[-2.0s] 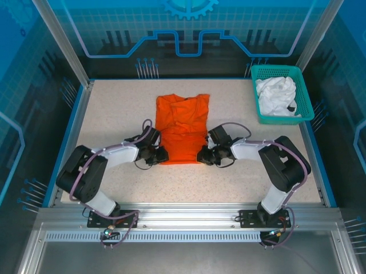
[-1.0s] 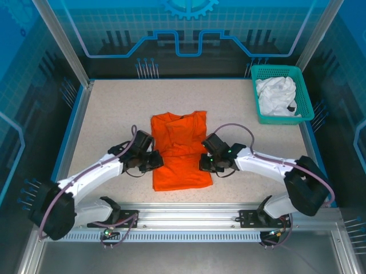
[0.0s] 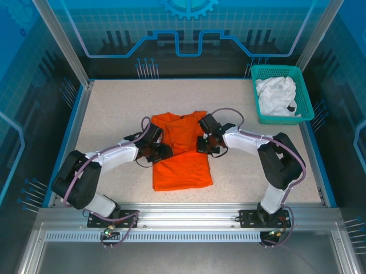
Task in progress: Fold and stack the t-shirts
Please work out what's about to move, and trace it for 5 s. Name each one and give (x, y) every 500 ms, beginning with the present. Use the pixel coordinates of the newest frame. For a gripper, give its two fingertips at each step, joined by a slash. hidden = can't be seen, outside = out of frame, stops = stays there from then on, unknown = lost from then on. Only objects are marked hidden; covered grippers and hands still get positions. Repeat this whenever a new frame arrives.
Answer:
robot's left gripper: (163, 158)/(170, 155) (162, 145)/(170, 143) (174, 161)/(178, 160) (166, 159)/(171, 158) (155, 152)/(160, 151) (153, 164)/(164, 163) (153, 195)/(161, 191) (159, 190)/(164, 187) (160, 187)/(161, 187) (155, 194)/(155, 194) (155, 194)/(155, 194)
robot's right gripper: (200, 150)/(201, 151) (199, 144)/(202, 144) (198, 149)/(200, 149) (201, 153)/(203, 153) (203, 151)/(205, 152) (206, 161)/(217, 163) (207, 175)/(218, 176) (208, 178)/(216, 179) (214, 179)/(214, 179) (212, 187)/(212, 187) (212, 190)/(221, 191)

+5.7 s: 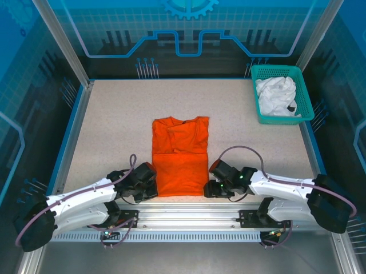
orange t-shirt: (180, 157) (180, 157) (180, 162) (180, 156) (181, 146) (179, 137) (179, 133) (178, 133) (177, 147) (178, 157) (179, 160)
robot's left gripper: (155, 194)/(155, 194) (155, 195)/(155, 195) (153, 200)/(153, 200) (158, 176)/(159, 176) (158, 141)/(158, 141) (159, 124)/(160, 123) (147, 113)/(154, 107) (171, 130)/(175, 128) (165, 155)/(169, 153) (149, 164)/(157, 160) (153, 144)/(161, 140)
robot's right gripper: (206, 193)/(215, 193) (208, 192)/(208, 192) (207, 199)/(207, 199) (209, 179)/(209, 179) (208, 143)/(208, 143) (206, 125)/(206, 125) (203, 110)/(212, 116) (192, 133)/(196, 135) (192, 153)/(196, 155) (193, 168)/(201, 169) (193, 142)/(198, 144)

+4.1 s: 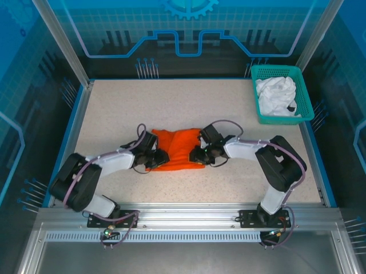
orange t-shirt: (176, 150) (179, 159) (179, 160) (180, 159) (173, 154) (172, 155) (171, 154) (169, 154) (169, 154) (169, 154) (172, 156)
robot's left gripper: (163, 162)/(167, 160) (147, 154)/(155, 149) (154, 143)/(162, 140) (162, 139)/(162, 138) (149, 137)/(150, 137) (137, 133)/(148, 129) (163, 140)/(165, 140) (143, 141)/(150, 138) (156, 142)/(160, 140) (163, 173)/(164, 172) (147, 174)/(150, 173)
robot's right gripper: (191, 160)/(196, 161) (192, 160)/(199, 161) (194, 142)/(199, 143) (198, 142)/(203, 143) (202, 141)/(206, 143) (200, 137)/(204, 139) (184, 133)/(187, 133) (187, 135)/(191, 136) (179, 147)/(183, 148) (176, 170)/(178, 171) (182, 174)/(188, 174)

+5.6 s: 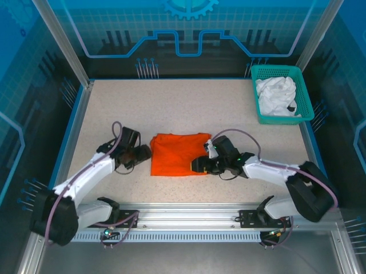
orange t-shirt: (180, 155) (181, 153) (164, 136) (140, 116) (120, 106) (113, 104) stops
robot's left gripper: (136, 161)/(148, 155) (156, 141)/(160, 139) (144, 116)/(145, 116) (116, 101)/(116, 101) (96, 91)/(96, 91) (85, 88)/(96, 85) (91, 74)/(111, 67) (87, 121)/(109, 112) (102, 137)/(120, 130) (111, 129)/(129, 125) (119, 129)/(138, 128)
robot's right gripper: (192, 167)/(200, 169) (210, 152)/(219, 155) (216, 157)/(225, 159) (216, 159)/(226, 161) (213, 162)/(223, 164) (213, 162)/(223, 164) (214, 152)/(231, 155) (243, 129)/(264, 134) (244, 139)/(264, 139) (240, 133)/(260, 131) (234, 133)/(254, 129)

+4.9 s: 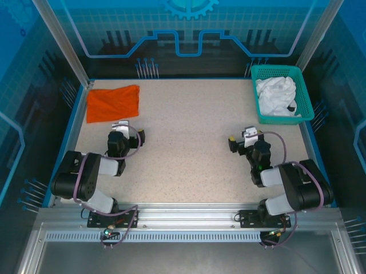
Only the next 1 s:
robot's right gripper: (233, 136)/(252, 131) (239, 125)/(259, 124) (239, 126)/(259, 125)

